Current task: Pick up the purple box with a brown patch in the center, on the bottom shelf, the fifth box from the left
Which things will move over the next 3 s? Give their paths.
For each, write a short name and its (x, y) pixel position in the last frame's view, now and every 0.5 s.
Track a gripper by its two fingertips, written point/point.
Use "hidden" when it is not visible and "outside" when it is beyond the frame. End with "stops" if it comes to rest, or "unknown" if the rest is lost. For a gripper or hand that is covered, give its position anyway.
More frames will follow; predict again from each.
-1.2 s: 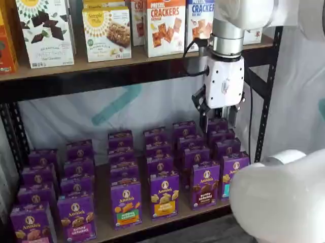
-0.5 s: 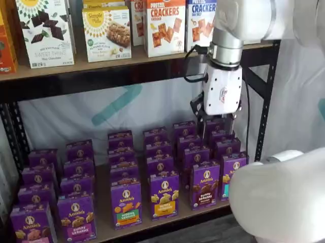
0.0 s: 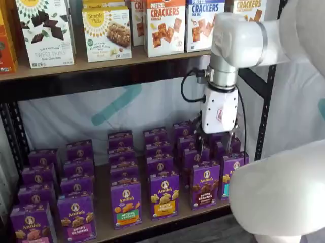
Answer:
white gripper with black fingers: (201, 155)/(227, 152) (199, 172)/(224, 168) (197, 183)/(222, 179) (198, 186)/(221, 183) (198, 187)/(221, 184) (199, 187)/(220, 184) (196, 181)/(217, 177)

